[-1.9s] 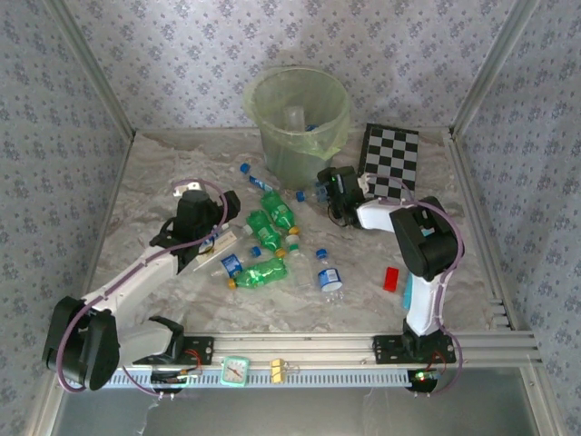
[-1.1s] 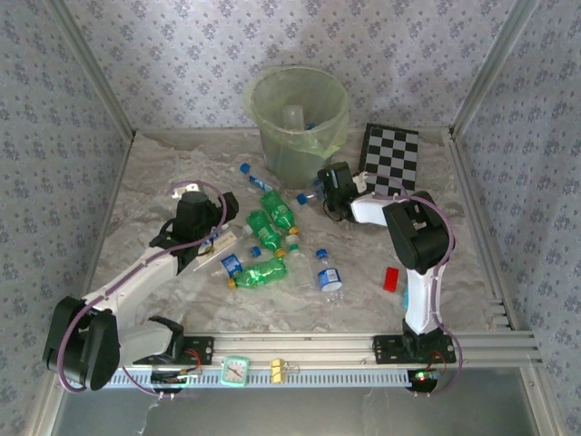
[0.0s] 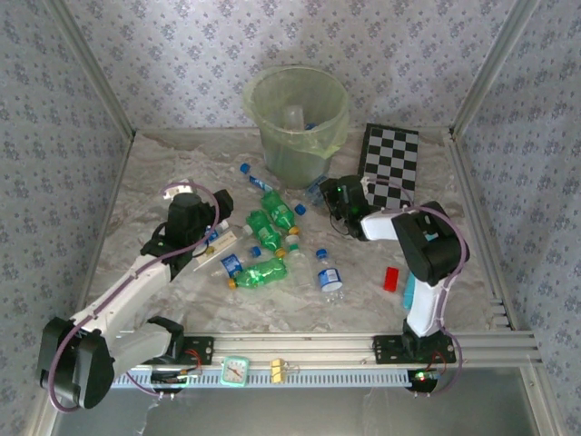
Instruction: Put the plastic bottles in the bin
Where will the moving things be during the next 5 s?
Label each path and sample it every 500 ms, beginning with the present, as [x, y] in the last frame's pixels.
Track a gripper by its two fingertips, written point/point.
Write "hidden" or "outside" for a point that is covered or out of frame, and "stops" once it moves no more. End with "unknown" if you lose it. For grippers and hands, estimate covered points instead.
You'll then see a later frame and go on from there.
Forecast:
clear bottle with blue cap and pale blue label: [316, 193] [316, 193] [316, 193] [317, 193] [319, 191] [322, 193] [325, 193] [326, 194] [332, 193] [355, 180] [343, 120]
robot's right gripper: [325, 185]/[329, 195] [335, 185]/[340, 192] [321, 188]/[336, 201] [309, 187]/[328, 201] [311, 186]/[325, 198] [317, 188]/[326, 197] [319, 196]/[335, 207] [320, 197]/[339, 206] [326, 202]/[341, 208] [345, 181]/[361, 187] [336, 123]/[353, 126]

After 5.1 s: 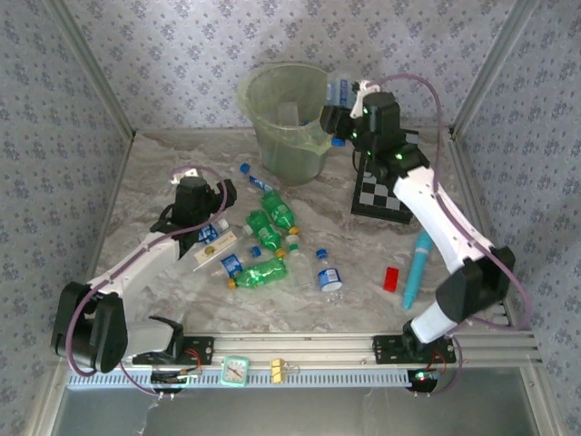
clear bottle with blue cap and pale blue label: [339, 105] [303, 78] [294, 118] [301, 123] hidden hidden hidden hidden hidden hidden hidden
clear bottle with red and blue label: [262, 183] [262, 183] [262, 183] [262, 183] [262, 183] [262, 182] [255, 178] [245, 171] [242, 171] stops
robot's left gripper: [198, 198]/[226, 185] [196, 201]/[224, 189] [199, 203]/[226, 191] [213, 198]/[238, 186] [240, 189]/[266, 179] [249, 190]/[276, 182] [242, 191]/[268, 181] [225, 199]/[250, 185] [223, 184]/[240, 161] [233, 183]/[242, 157] [233, 185]/[239, 164]
robot's right gripper: [327, 110]/[344, 112] [293, 83]/[308, 85] [285, 92]/[310, 96] [294, 83]/[324, 86] [350, 132]/[380, 138] [376, 177]/[402, 192] [381, 173]/[406, 188] stops

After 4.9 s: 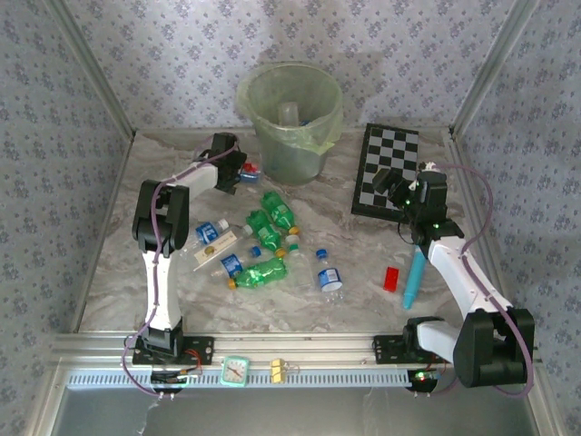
clear bottle with red and blue label: [241, 172] [235, 178] [226, 150] [237, 110] [268, 78] [286, 93] hidden hidden hidden hidden hidden
robot's left gripper: [233, 185]/[240, 162] [231, 185]/[235, 169] [214, 158]/[224, 145] [232, 113]/[246, 108] [260, 56]/[275, 56] [280, 93]/[295, 94] [280, 94]/[306, 96] [288, 102]/[318, 114] [241, 175]/[272, 181] [221, 216]/[250, 209] [208, 217]/[235, 203]
robot's right gripper: [381, 175]/[405, 191] [382, 175]/[406, 192] [380, 175]/[403, 192] [368, 180]/[391, 195] [363, 181]/[386, 195] [356, 190]/[381, 203] [351, 194]/[379, 204] [336, 206]/[366, 211] [324, 228]/[354, 228] [316, 272]/[344, 269] [322, 283]/[344, 280]

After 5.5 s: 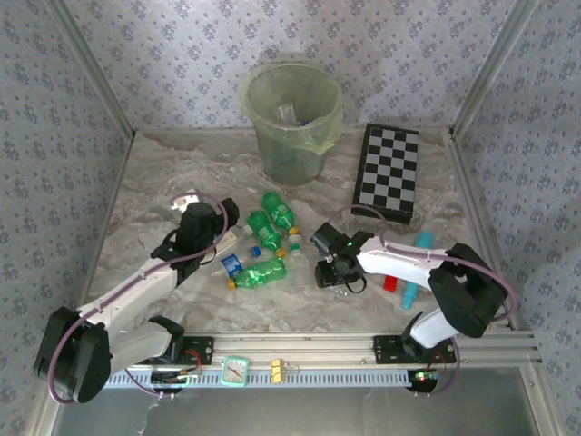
clear bottle with blue cap and dark blue label: [331, 273] [326, 189] [311, 114] [299, 94] [302, 108] [309, 113] stops
clear bottle with white cap and blue label: [202, 236] [202, 236] [202, 236] [202, 236] [202, 236] [202, 236] [202, 236] [202, 232] [204, 220] [211, 215] [209, 216]
robot's left gripper: [201, 218]/[228, 203] [178, 217]/[203, 198] [185, 219]/[211, 201] [188, 223]/[215, 208] [186, 227]/[213, 213] [175, 237]/[204, 222] [175, 250]/[205, 237] [173, 245]/[203, 233] [179, 230]/[207, 218] [187, 230]/[215, 217] [189, 205]/[218, 198]
robot's right gripper: [324, 280]/[339, 277] [320, 206]/[335, 206] [294, 101]/[308, 99] [290, 101]/[303, 99] [281, 104]/[310, 100] [293, 93]/[325, 88] [301, 157]/[330, 153] [307, 168]/[337, 167] [313, 164]/[344, 163] [317, 161]/[348, 161] [321, 159]/[353, 159]

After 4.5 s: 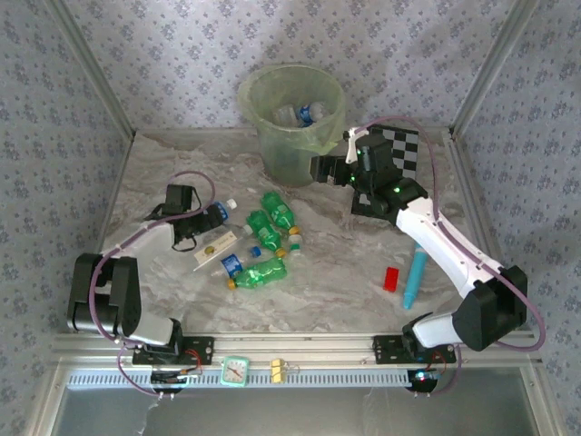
clear bottle with white cap and blue label: [211, 215] [209, 216] [206, 216] [204, 215] [205, 203] [220, 147] [235, 91] [256, 99] [276, 106] [292, 113] [292, 115]
robot's left gripper: [187, 229]/[215, 217] [188, 204]/[217, 197] [200, 207]/[228, 203] [200, 217]/[226, 213] [202, 217]/[218, 215] [200, 168]/[217, 165] [228, 96]/[244, 95] [273, 83]/[287, 82] [273, 98]/[299, 96] [270, 101]/[298, 103] [232, 175]/[260, 171]
robot's right gripper: [316, 161]/[348, 161] [321, 159]/[352, 160] [324, 156]/[356, 157] [324, 155]/[356, 156] [328, 161]/[359, 163] [333, 165]/[364, 168] [337, 176]/[368, 178] [330, 191]/[361, 191] [324, 188]/[356, 188] [313, 194]/[345, 192] [288, 228]/[319, 222]

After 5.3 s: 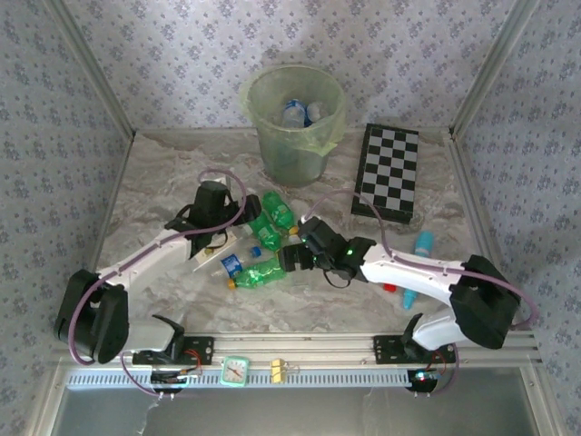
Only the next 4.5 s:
clear bottle with white cap and green neck band: [299, 263] [300, 264] [302, 262] [309, 236] [315, 164] [309, 104] [296, 98] [286, 117] [281, 125] [280, 125]
robot's left gripper: [226, 210]/[254, 202] [225, 218]/[252, 207] [223, 214]/[250, 204] [219, 214]/[247, 204] [211, 218]/[240, 208] [204, 220]/[233, 211] [195, 223]/[224, 212] [189, 228]/[218, 216] [192, 236]/[221, 226] [196, 247]/[226, 241]
robot's right gripper: [285, 256]/[315, 249] [291, 274]/[320, 269] [296, 273]/[313, 270] [299, 253]/[315, 251] [305, 168]/[321, 164] [306, 100]/[324, 97] [289, 110]/[304, 108] [278, 107]/[307, 105] [294, 116]/[327, 114] [304, 159]/[336, 155]

